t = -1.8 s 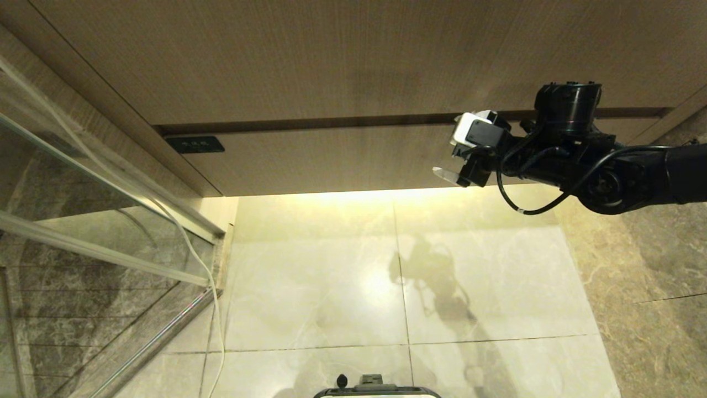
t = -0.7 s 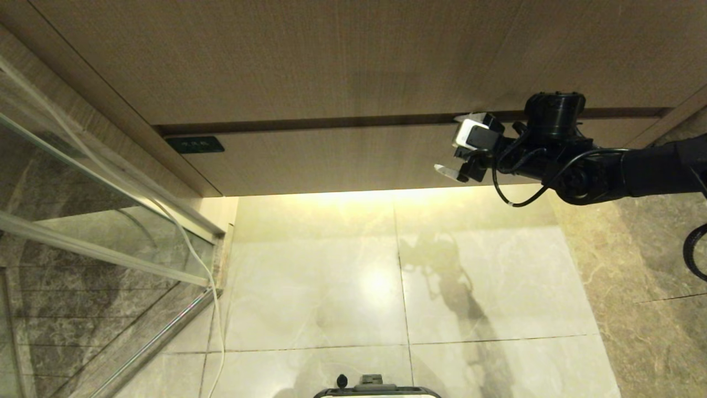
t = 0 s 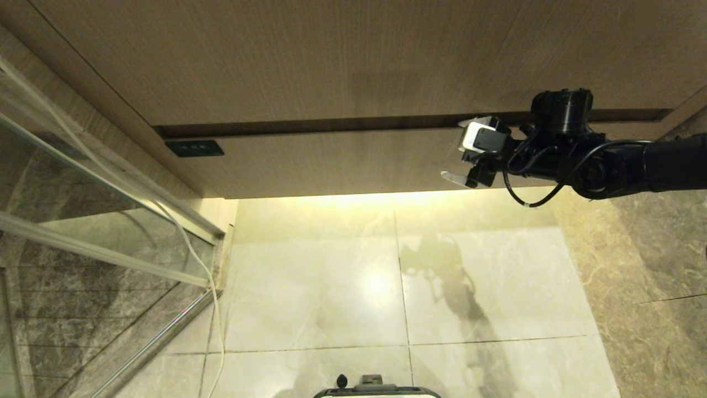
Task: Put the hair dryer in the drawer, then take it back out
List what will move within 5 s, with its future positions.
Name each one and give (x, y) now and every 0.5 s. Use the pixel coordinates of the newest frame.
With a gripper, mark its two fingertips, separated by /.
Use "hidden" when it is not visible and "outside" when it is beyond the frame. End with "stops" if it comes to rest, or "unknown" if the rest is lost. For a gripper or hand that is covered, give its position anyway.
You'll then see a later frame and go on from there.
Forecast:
wooden drawer: (407, 159) (407, 161) (407, 159) (407, 158) (407, 157) (407, 157) (407, 157) (407, 157) (407, 162) (409, 186) (411, 199)
robot's right gripper: (443, 184)/(457, 138) (452, 188)/(465, 142) (457, 203)/(467, 156) (460, 199)/(470, 150) (469, 199)/(478, 146) (458, 174)/(470, 120) (445, 162)/(459, 111) (442, 168)/(455, 119) (443, 188)/(452, 141) (459, 219)/(463, 173) (483, 245)/(482, 197)

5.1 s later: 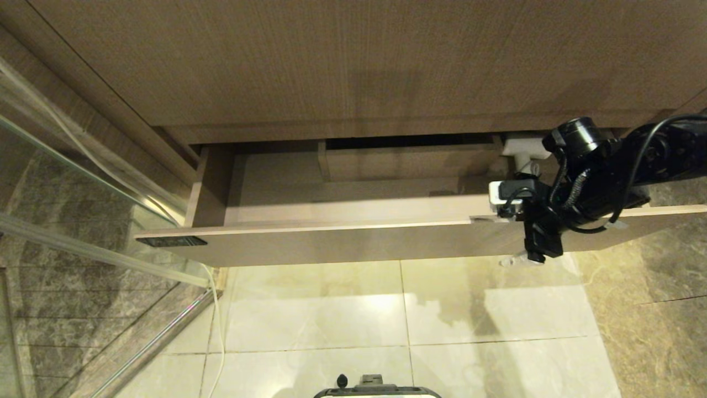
wooden drawer: (411, 201) (413, 218) (415, 234) (415, 242) stops
white hair dryer: (529, 166) (538, 193) (547, 221) (551, 234) stops
robot's right gripper: (500, 263)/(496, 213) (557, 308)/(548, 243) (597, 290)/(607, 240) (622, 264)/(623, 262) (601, 233)/(602, 232) (571, 225)/(578, 224) (541, 222)/(573, 220) (531, 224)/(571, 223) (524, 229)/(566, 231) (517, 228)/(559, 230) (514, 227)/(556, 230)

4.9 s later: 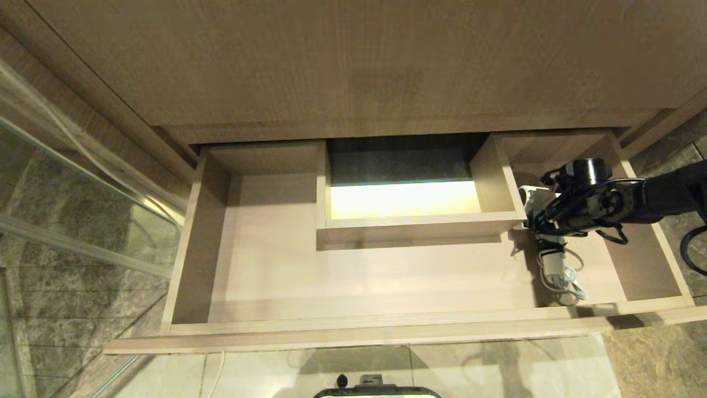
wooden drawer: (415, 243) (415, 243) (415, 243) (415, 243) (415, 243) (415, 243) (415, 243) (415, 243) (415, 243) (410, 245) (368, 250)
white hair dryer: (551, 234) (548, 233) (548, 223) (567, 211) (600, 199) (638, 187) (696, 193) (705, 160) stops
robot's right gripper: (515, 227)/(557, 230) (521, 228)/(544, 229) (524, 217)/(541, 216) (540, 206)/(558, 204) (572, 196)/(592, 192) (605, 185)/(627, 180) (665, 198)/(692, 190) (702, 197)/outside outside outside outside

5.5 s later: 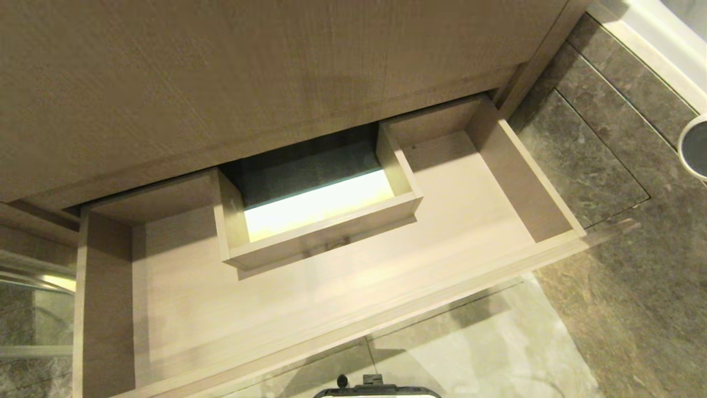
wooden drawer: (328, 254) (344, 252) (432, 243) (467, 256) (501, 270) (534, 282) (526, 288) (515, 295) (507, 300) (500, 305) (496, 307)
white hair dryer: (706, 158) (706, 158) (706, 159) (706, 161) (706, 162) (706, 164) (706, 164) (706, 161) (706, 149) (706, 135) (706, 124)

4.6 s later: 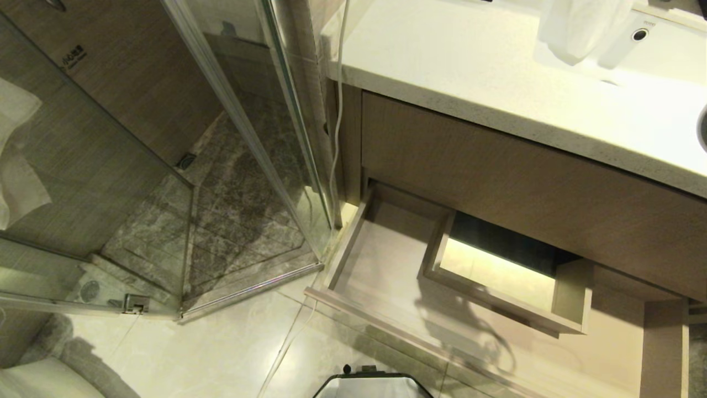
wooden drawer: (498, 306) (496, 307) (497, 310) (501, 320) (507, 345) (511, 359) stops
white hair dryer: (706, 132) (706, 123) (706, 118) (706, 112) (706, 105) (706, 102) (671, 111) (638, 119) (612, 119) (586, 120) (574, 121)
robot's right gripper: outside outside outside outside outside outside (646, 146)/(668, 128) (568, 123)/(586, 107) (533, 124)/(550, 110) (523, 134)/(547, 114) (529, 125)/(564, 96)

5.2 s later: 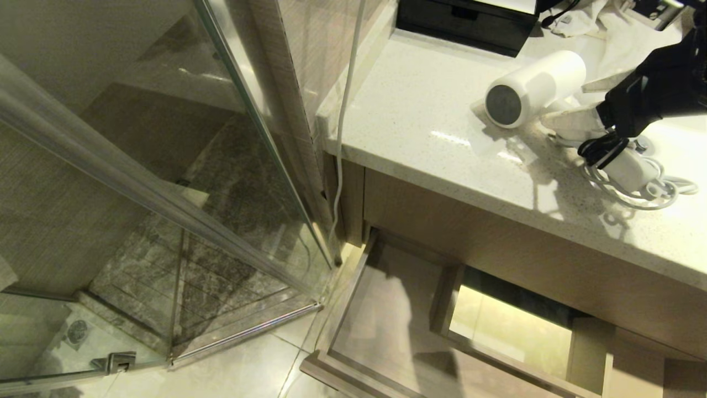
wooden drawer: (511, 360) (511, 360) (511, 360) (511, 360) (510, 356) (503, 331) (496, 308) (492, 296) (468, 284) (438, 272) (412, 262)
white hair dryer: (573, 121) (573, 121) (573, 121) (573, 120) (570, 114) (545, 80) (529, 50) (522, 35) (458, 31) (379, 29) (310, 28)
robot's right gripper: (537, 120)/(576, 87) (590, 115)/(621, 88) (678, 100)/(679, 99) outside outside outside outside outside outside outside outside

